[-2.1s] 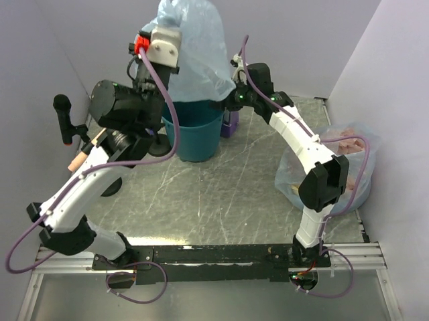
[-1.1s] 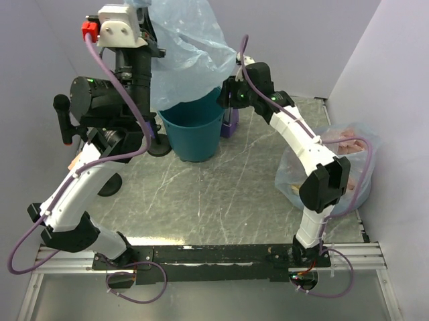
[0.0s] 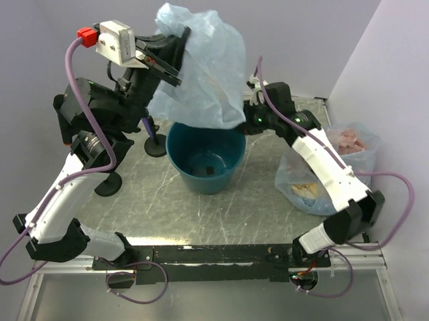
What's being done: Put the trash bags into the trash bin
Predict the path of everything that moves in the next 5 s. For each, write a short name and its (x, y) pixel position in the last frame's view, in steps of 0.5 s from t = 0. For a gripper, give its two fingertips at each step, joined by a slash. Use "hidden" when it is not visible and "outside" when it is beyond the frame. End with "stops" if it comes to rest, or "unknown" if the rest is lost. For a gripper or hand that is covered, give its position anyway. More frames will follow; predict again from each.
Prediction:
empty light blue plastic bag: (200, 75) (239, 109) (228, 123) (213, 124) (207, 127) (206, 130) (210, 123) (210, 130) (212, 134) (211, 136) (210, 137)
teal trash bin: (206, 154) (217, 161) (210, 155) stops
robot's left gripper: (189, 27)/(189, 27) (234, 71)/(234, 71) (206, 96)/(206, 96) (188, 92)/(188, 92) (187, 95)/(187, 95) (193, 102)/(193, 102) (194, 89)/(194, 89) (196, 102)/(196, 102) (212, 101)/(212, 101) (200, 108)/(200, 108) (202, 112)/(202, 112)
robot's right gripper: (237, 128)/(237, 128) (252, 139)/(254, 139) (258, 134)/(268, 134) (265, 111)/(275, 108) (237, 110)/(245, 107) (230, 134)/(240, 128) (251, 119)/(264, 109) (244, 153)/(249, 142) (242, 153)/(248, 142) (239, 153)/(245, 143) (234, 152)/(240, 142)

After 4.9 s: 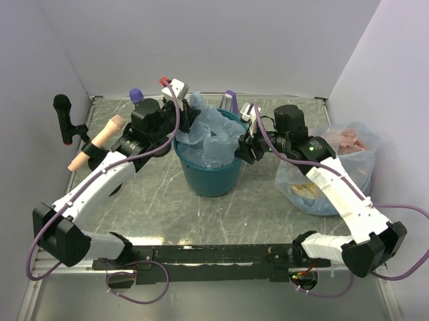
robot's left gripper: (200, 111)/(200, 111) (206, 110)/(206, 110) (210, 107)/(213, 110) (189, 101)/(208, 114) (166, 107)/(188, 112) (179, 118)/(193, 121) (186, 121)/(186, 121) (167, 115)/(167, 115) (152, 122)/(152, 122) (140, 153)/(140, 153) (119, 124)/(143, 141)
robot's right gripper: (233, 153)/(238, 143) (233, 152)/(238, 141) (226, 155)/(231, 143) (226, 133)/(237, 115) (199, 107)/(212, 94) (198, 105)/(213, 96) (203, 108)/(203, 108) (249, 100)/(249, 100) (269, 113)/(269, 113) (275, 141)/(275, 141) (277, 142)/(292, 132)

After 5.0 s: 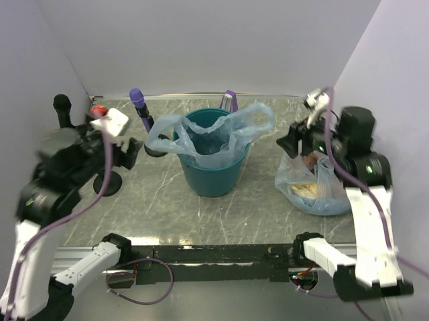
empty light blue plastic bag: (211, 138) (213, 137) (213, 136) (214, 136) (214, 137) (215, 135) (215, 137) (214, 149) (214, 157) stops
robot's left gripper: (120, 126)/(144, 142) (182, 120)/(192, 146) (197, 134)/(199, 161) (208, 144)/(208, 165) (206, 156)/(205, 164) (202, 152)/(202, 152) (190, 149)/(190, 149) (191, 178)/(191, 178) (182, 176)/(185, 186) (179, 176)/(184, 195) (173, 157)/(177, 178)
robot's right gripper: (277, 141)/(290, 132) (254, 148)/(262, 126) (233, 144)/(234, 121) (229, 141)/(227, 122) (237, 139)/(235, 126) (241, 127)/(241, 127) (256, 137)/(256, 137) (248, 176)/(248, 176) (247, 173)/(247, 173) (250, 181)/(252, 173) (258, 181)/(263, 163)

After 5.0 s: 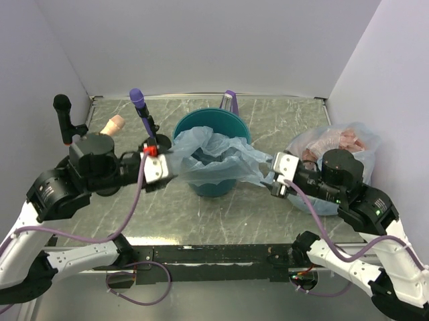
empty light blue plastic bag: (214, 159) (213, 159) (211, 157) (209, 153) (211, 149) (212, 146) stops
robot's left gripper: (174, 153)/(179, 174) (180, 140)/(188, 154) (158, 143)/(158, 143) (152, 129)/(152, 129) (162, 127)/(162, 127) (169, 137)/(169, 137) (174, 143)/(174, 143) (172, 149)/(172, 149) (163, 146)/(177, 151) (154, 139)/(170, 148) (161, 129)/(176, 140)
robot's right gripper: (258, 179)/(263, 161) (257, 166)/(264, 150) (264, 150)/(264, 149) (258, 131)/(258, 131) (250, 127)/(250, 127) (246, 133)/(246, 133) (246, 141)/(246, 141) (247, 147)/(248, 146) (251, 141)/(263, 137) (257, 133)/(272, 126) (202, 129)/(202, 129)

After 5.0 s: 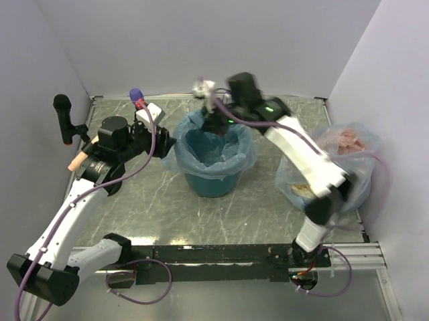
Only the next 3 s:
robot's left gripper: (161, 129)/(176, 140) (151, 135)/(167, 145) (154, 135)/(169, 145) (155, 136)/(170, 145) (156, 135)/(171, 144) (144, 122)/(167, 132) (110, 78)/(139, 78)
robot's right gripper: (202, 129)/(202, 129) (205, 160)/(205, 160) (206, 164)/(206, 164) (211, 178)/(211, 178) (211, 165)/(211, 165) (227, 108)/(248, 89) (265, 102)/(294, 93)

